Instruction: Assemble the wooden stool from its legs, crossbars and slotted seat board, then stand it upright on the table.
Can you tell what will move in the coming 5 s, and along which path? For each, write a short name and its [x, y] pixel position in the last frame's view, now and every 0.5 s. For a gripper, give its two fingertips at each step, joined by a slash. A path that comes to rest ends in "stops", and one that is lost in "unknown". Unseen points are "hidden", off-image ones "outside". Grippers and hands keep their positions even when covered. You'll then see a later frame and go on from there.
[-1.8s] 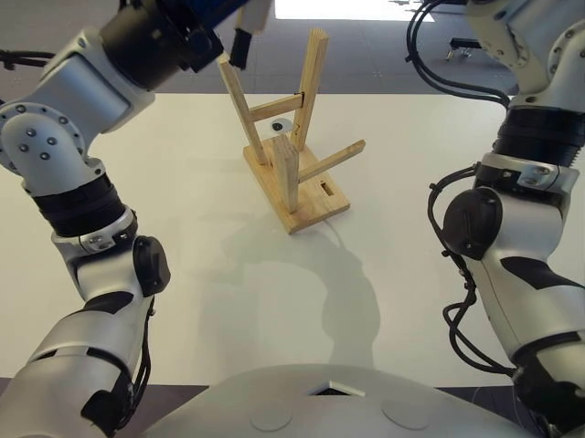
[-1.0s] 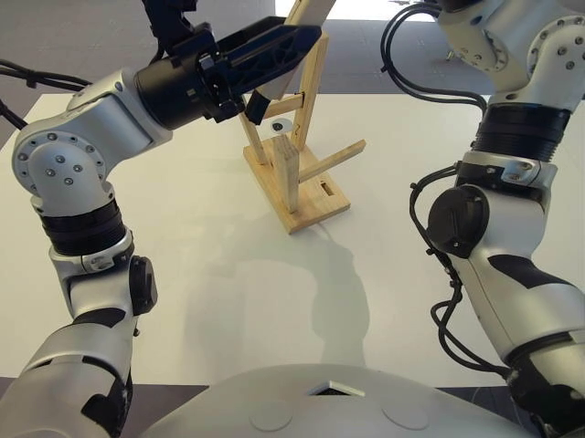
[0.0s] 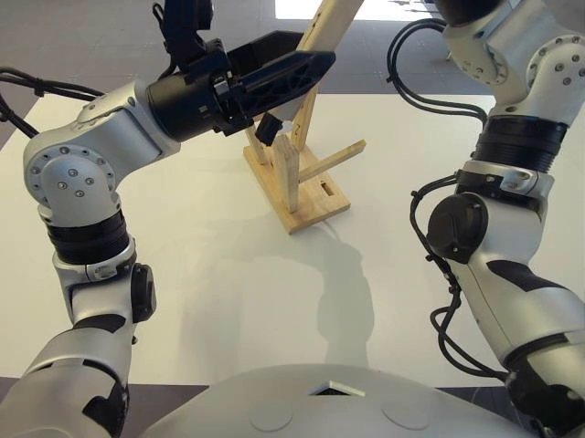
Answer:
wooden stool frame: [288, 149] [288, 149] [288, 149] [287, 147] [282, 141] [275, 139] stops
wooden leg with black tenon: [329, 32] [345, 25] [383, 21] [389, 13] [388, 10] [395, 25] [413, 64] [412, 92] [384, 104] [370, 123] [356, 141]
left gripper: [335, 57]/[304, 35] [303, 68]/[264, 42] [225, 185]/[187, 160] [289, 224]/[250, 205] [272, 219]/[232, 198] [239, 209]/[195, 193] [214, 203]/[166, 193] [201, 202]/[150, 194] [205, 206]/[155, 198] [210, 211]/[161, 201] [215, 216]/[168, 205]
right gripper: outside outside outside outside outside outside outside [399, 38]/[415, 35] [372, 49]/[388, 48] [363, 75]/[375, 69] [354, 100]/[362, 89]

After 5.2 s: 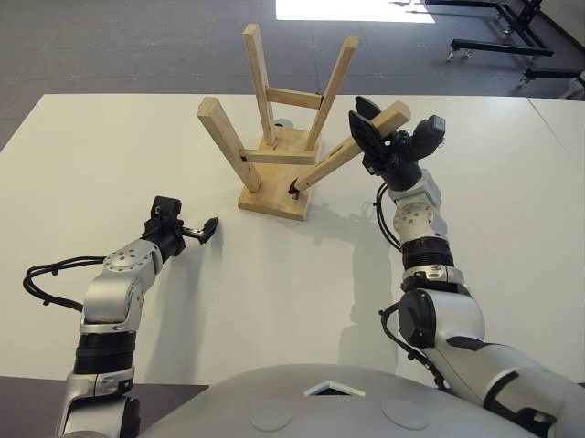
wooden leg with black tenon: [350, 149] [350, 151] [350, 150] [351, 144] [348, 144] [349, 153] [350, 156] [339, 155] [328, 151] [326, 156] [321, 158]
left gripper: [217, 218]/[170, 206] [218, 217]/[171, 206] [220, 216]/[173, 206] [223, 217]/[176, 206] [225, 217]/[178, 205] [227, 217]/[179, 205] [228, 217]/[182, 205] stops
right gripper: [350, 110]/[356, 97] [349, 114]/[356, 100] [349, 115]/[356, 100] [350, 109]/[356, 93] [346, 108]/[352, 93] [345, 120]/[351, 104] [344, 128]/[350, 110] [325, 132]/[331, 112] [307, 129]/[314, 108] [303, 137]/[311, 115] [294, 141]/[303, 119]

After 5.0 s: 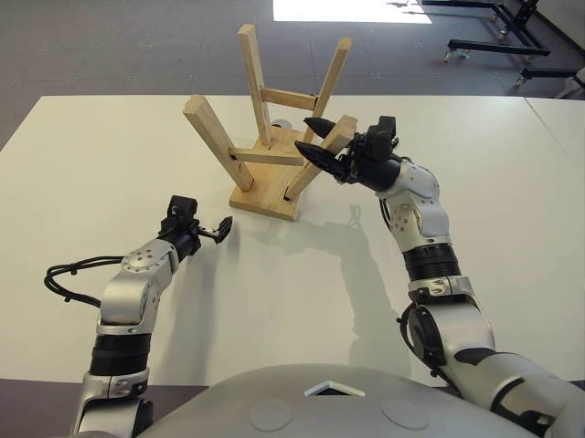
wooden leg with black tenon: [321, 158] [316, 158] [314, 159] [314, 158] [314, 158] [313, 158] [310, 161] [305, 165] stops
left gripper: [231, 217]/[185, 205] [234, 211]/[185, 200] [235, 191]/[182, 183] [244, 161]/[207, 156] [254, 132]/[232, 129] [263, 119]/[252, 118] [268, 130]/[260, 130] [263, 133]/[257, 133] [268, 145]/[262, 145] [272, 154]/[265, 154] [270, 154]/[264, 154]
right gripper: [294, 141]/[303, 119] [288, 144]/[297, 121] [284, 144]/[293, 122] [285, 143]/[294, 122] [286, 143]/[295, 121] [285, 142]/[295, 120] [281, 144]/[290, 123] [274, 153]/[284, 130] stops

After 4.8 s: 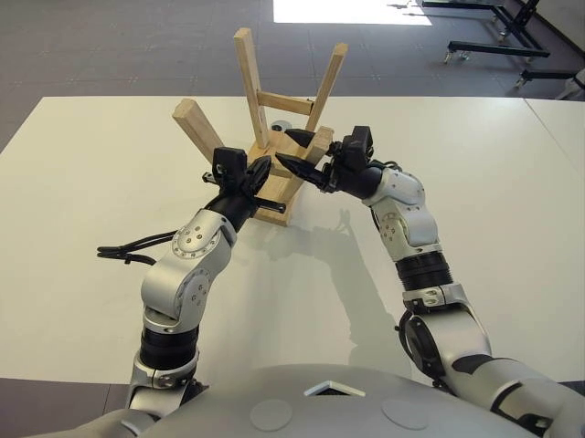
left gripper: [271, 156]/[264, 156] [270, 151]/[263, 151] [266, 162]/[260, 162] [257, 160]/[250, 160] [248, 158]/[241, 158] outside [112, 73]/[106, 72] [162, 88]/[155, 87] [187, 102]/[180, 100] [198, 117]/[192, 115] [200, 127]/[193, 125]

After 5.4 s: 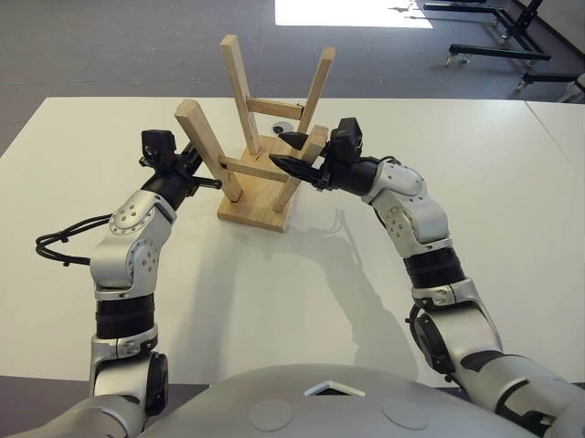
wooden stool frame: [253, 147] [255, 146] [256, 146] [256, 146] [256, 146] [256, 146] [243, 140] [224, 142] [228, 144] [239, 153] [258, 171]
wooden leg with black tenon: [302, 168] [305, 165] [306, 164] [306, 164] [306, 164] [306, 164] [286, 159] [288, 140] [292, 143] [306, 158] [329, 185]
left gripper: [205, 142]/[197, 140] [205, 159]/[199, 159] [208, 199]/[202, 198] [228, 222]/[217, 215] [260, 223]/[239, 207] [292, 225]/[261, 200] [260, 223]/[226, 197] [172, 217]/[124, 203] [125, 209]/[71, 201] [171, 202]/[124, 191] [206, 207]/[165, 193]
right gripper: [269, 156]/[278, 135] [273, 175]/[291, 144] [340, 188]/[369, 164] [372, 180]/[407, 164] [353, 160]/[390, 145] [334, 140]/[374, 125] [329, 135]/[371, 122] [326, 148]/[367, 133] [310, 181]/[345, 165] [316, 196]/[345, 172] [330, 220]/[355, 190]

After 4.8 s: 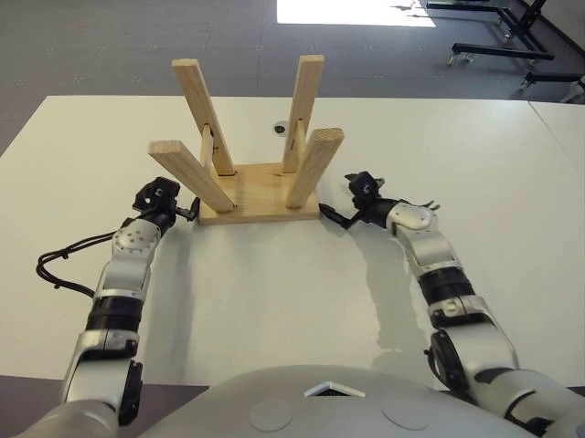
wooden stool frame: [245, 159] [277, 190] [277, 190] [277, 190] [277, 190] [277, 190] [282, 193] [282, 218] [279, 230] [271, 225] [267, 223]
wooden leg with black tenon: [314, 168] [353, 212] [353, 212] [353, 212] [353, 212] [354, 212] [356, 213] [360, 207] [356, 198] [339, 187] [327, 183]
left gripper: [198, 197]/[155, 185] [218, 223]/[178, 205] [204, 226]/[179, 193] [189, 229]/[179, 180] [199, 222]/[191, 179] [215, 212]/[205, 181] [226, 211]/[210, 183] [225, 190]/[221, 175] [225, 165]/[225, 162] [230, 145]/[222, 150] [236, 141]/[224, 149]
right gripper: [319, 204]/[345, 176] [347, 244]/[371, 212] [365, 241]/[375, 197] [383, 239]/[379, 182] [369, 228]/[371, 184] [346, 215]/[360, 190] [346, 213]/[360, 189] [352, 185]/[361, 175] [350, 157]/[356, 157] [331, 136]/[338, 140] [315, 130]/[324, 136]

